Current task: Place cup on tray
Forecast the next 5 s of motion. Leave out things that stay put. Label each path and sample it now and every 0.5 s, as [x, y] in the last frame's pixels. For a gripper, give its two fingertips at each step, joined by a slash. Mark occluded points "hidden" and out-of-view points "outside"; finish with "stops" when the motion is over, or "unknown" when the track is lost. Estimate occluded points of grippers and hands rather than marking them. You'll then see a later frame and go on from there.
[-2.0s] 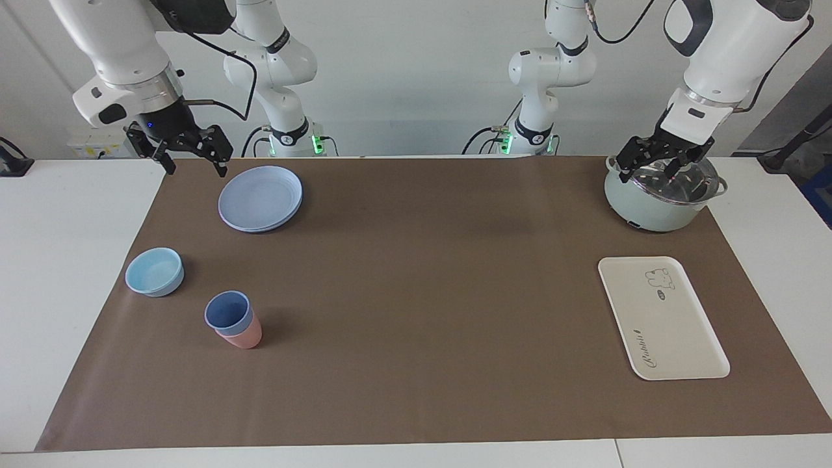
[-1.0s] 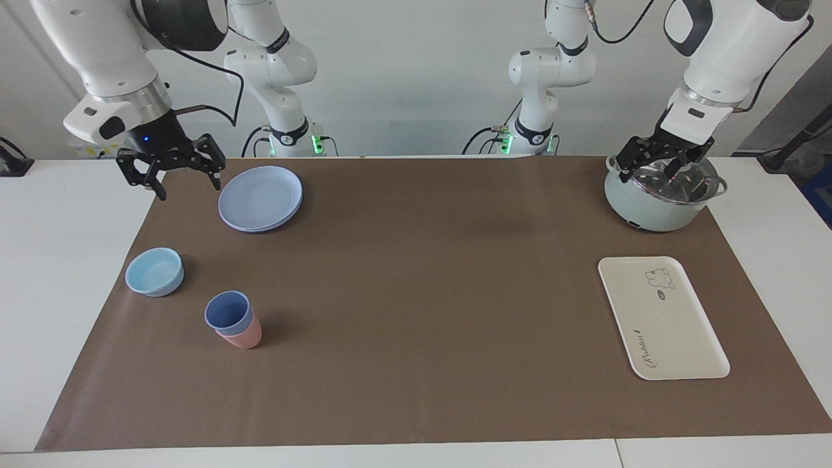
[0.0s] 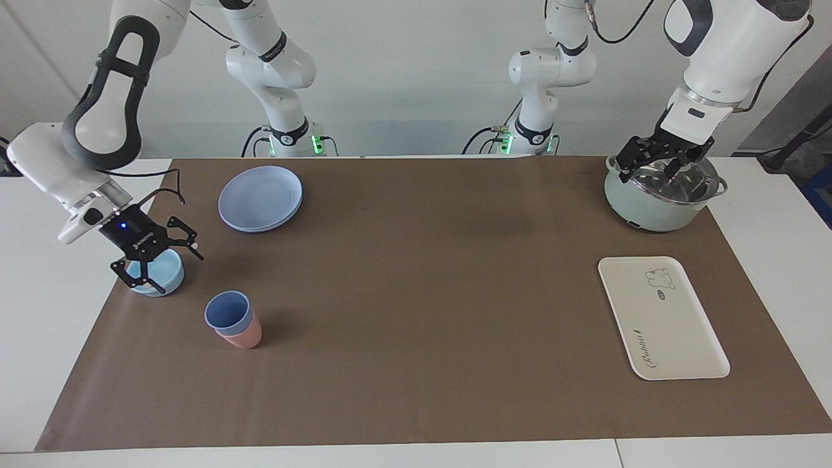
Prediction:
blue cup: [233, 317] [233, 317] [233, 317] [233, 317] [233, 317] [236, 317] [236, 318] [243, 315] [262, 306] [297, 298] [334, 290]
pink cup: [238, 325] [238, 325] [238, 325] [238, 325] [238, 325] [240, 324] [241, 325] [247, 320] [264, 307] [296, 296] [330, 287]
robot's right gripper: [167, 292]/[202, 262] [188, 317]/[221, 286] [203, 328]/[235, 297] [219, 334]/[249, 303] [218, 337]/[250, 306] [231, 343]/[262, 311] [233, 344]/[261, 317] [236, 345]/[266, 318] [259, 330]/[292, 303] [281, 321]/[317, 297] [319, 308]/[355, 289]

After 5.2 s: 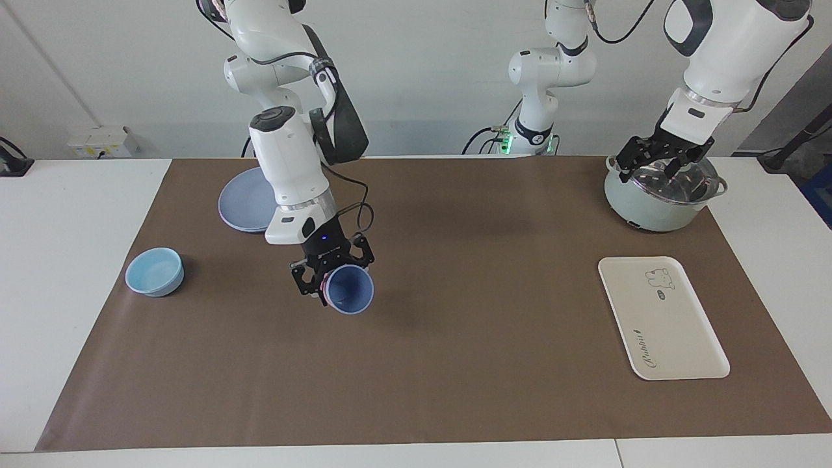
blue cup: [346, 287] [371, 275] [397, 260] [406, 255] [406, 255] [406, 254] [432, 261] [470, 273] [581, 292] [696, 292] [708, 297]
pink cup: [341, 285] [366, 272] [391, 257] [399, 252] [399, 252] [399, 252] [398, 253] [397, 253] [379, 262] [323, 284] [261, 300]
robot's left gripper: [626, 178]/[668, 174] [612, 181]/[653, 179] [541, 213]/[571, 214] [465, 257]/[489, 253] [416, 253]/[440, 250] [415, 251]/[424, 250] [420, 252]/[422, 251] [457, 262]/[460, 261] [616, 293]/[618, 292] [722, 285]/[724, 284] [724, 291]/[727, 290]
robot's right gripper: [326, 304]/[362, 287] [348, 289]/[383, 276] [373, 272]/[407, 259] [380, 267]/[413, 255] [379, 267]/[412, 256] [381, 266]/[413, 255] [380, 266]/[413, 254] [378, 267]/[411, 256] [361, 277]/[397, 266] [307, 302]/[346, 285] [248, 320]/[287, 297]

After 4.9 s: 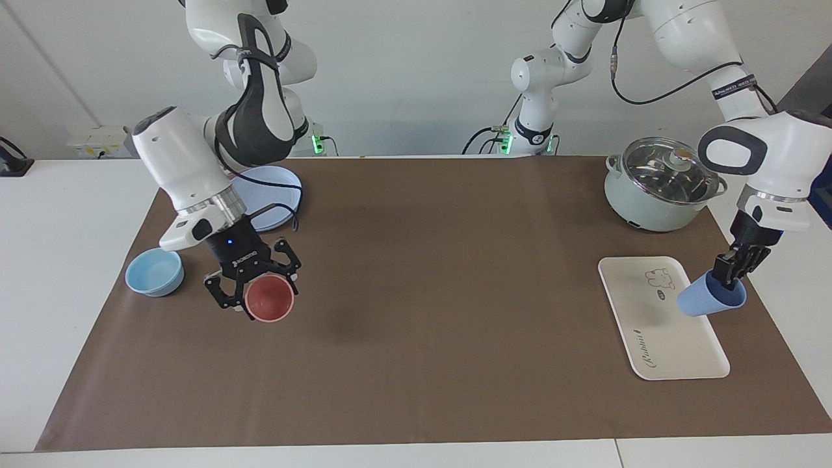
blue cup: [711, 295] [699, 305] stops
pink cup: [269, 298] [244, 306] [236, 314] [232, 321] [241, 322] stops
robot's left gripper: [729, 289]/[731, 288] [713, 300]/[717, 298] [694, 300]/[722, 293] [665, 280]/[702, 276] [626, 245]/[668, 241] [624, 187]/[667, 184] [624, 185]/[667, 181] [625, 183]/[668, 179] [628, 186]/[671, 182] [640, 186]/[682, 181] [642, 186]/[684, 181]
robot's right gripper: [258, 317]/[297, 295] [229, 330]/[265, 305] [228, 334]/[259, 308] [223, 340]/[252, 314] [232, 340]/[261, 314] [230, 340]/[263, 310] [229, 334]/[265, 304] [216, 318]/[254, 288] [209, 307]/[251, 281] [189, 273]/[238, 258] [174, 220]/[222, 217]

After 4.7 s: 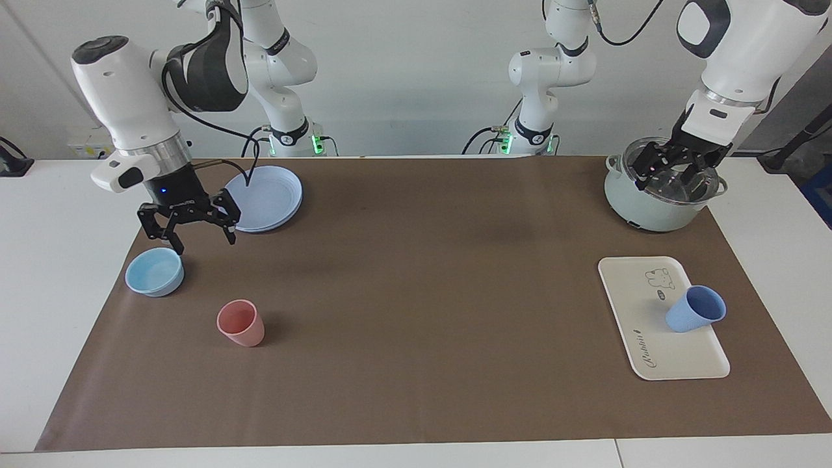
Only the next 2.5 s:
robot's left gripper: [642, 186]/[684, 180] [639, 186]/[681, 181] [617, 185]/[662, 184] stops
robot's right gripper: [182, 252]/[231, 243] [171, 202]/[219, 200] [162, 162]/[211, 162] stops

